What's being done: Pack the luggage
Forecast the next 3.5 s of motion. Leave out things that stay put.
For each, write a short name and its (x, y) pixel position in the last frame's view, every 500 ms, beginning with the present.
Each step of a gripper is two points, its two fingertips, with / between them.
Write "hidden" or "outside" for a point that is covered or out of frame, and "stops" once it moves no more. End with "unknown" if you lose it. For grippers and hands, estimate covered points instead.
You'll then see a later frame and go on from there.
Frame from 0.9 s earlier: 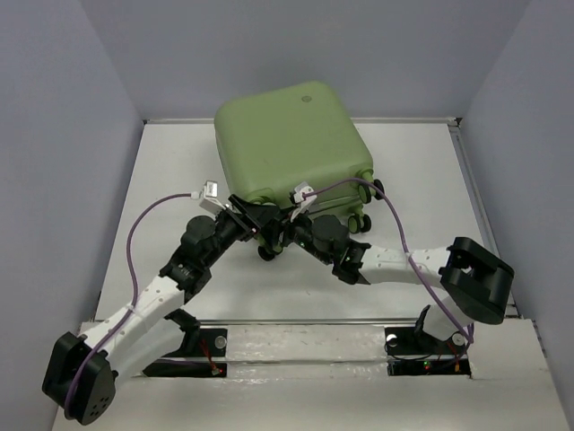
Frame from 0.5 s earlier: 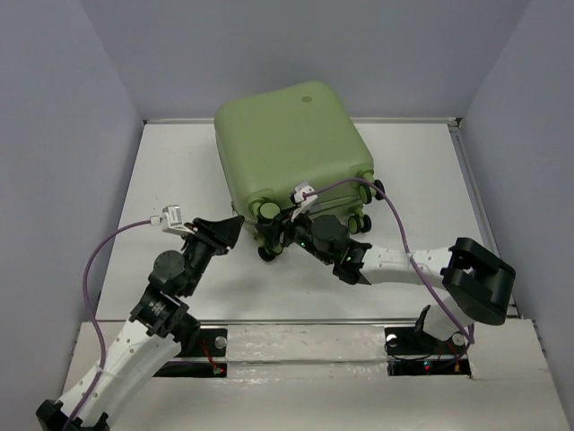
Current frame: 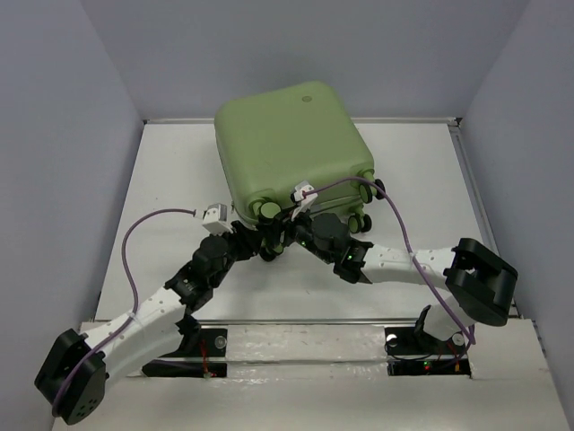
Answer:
green hard-shell suitcase: (293, 162) (294, 161) (297, 160) (304, 167) (305, 166) (296, 170) (292, 177) (292, 177)
robot's left gripper: (251, 233)/(261, 231) (254, 225)/(260, 224) (257, 225)/(257, 225) (256, 224)/(256, 224) (216, 207)/(240, 197) (201, 203)/(225, 197) (196, 209)/(220, 203) (188, 200)/(210, 197)
robot's right gripper: (258, 221)/(272, 212) (259, 220)/(272, 211) (271, 222)/(284, 213) (294, 233)/(308, 224) (288, 235)/(302, 225) (256, 248)/(280, 229) (300, 230)/(325, 211) (330, 227)/(354, 208)

